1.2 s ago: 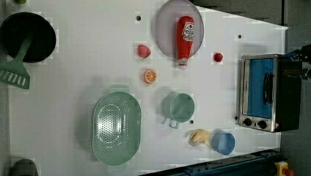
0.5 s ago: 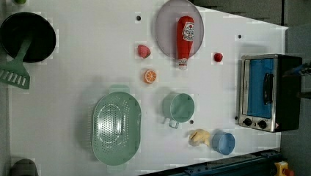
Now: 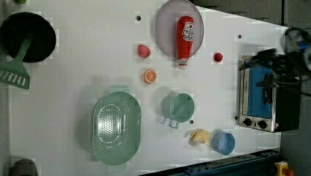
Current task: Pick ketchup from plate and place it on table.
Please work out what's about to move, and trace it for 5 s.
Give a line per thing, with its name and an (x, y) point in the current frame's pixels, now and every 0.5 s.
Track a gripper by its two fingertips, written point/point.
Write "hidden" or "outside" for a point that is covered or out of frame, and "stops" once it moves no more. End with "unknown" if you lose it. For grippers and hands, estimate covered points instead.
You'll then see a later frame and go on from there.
red ketchup bottle: (185, 40) (185, 40) (185, 40) (185, 38) (185, 35) (189, 33) (207, 33) (225, 33) (233, 51) (229, 79) (207, 98)
black robot gripper: (239, 69)/(256, 85) (209, 62)/(227, 70) (193, 49)/(208, 56) (188, 44)/(201, 50) (182, 39)/(195, 43) (182, 34)/(193, 37) (200, 33)/(213, 37) (219, 32)/(232, 37) (227, 50)/(241, 56) (223, 78)/(237, 84) (202, 98)/(213, 102)

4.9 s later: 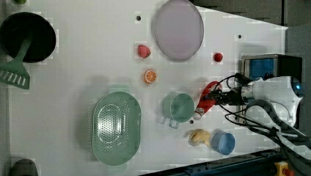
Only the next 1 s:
black robot gripper: (202, 98)/(214, 103) (200, 95)/(211, 101) (210, 85)/(225, 93)

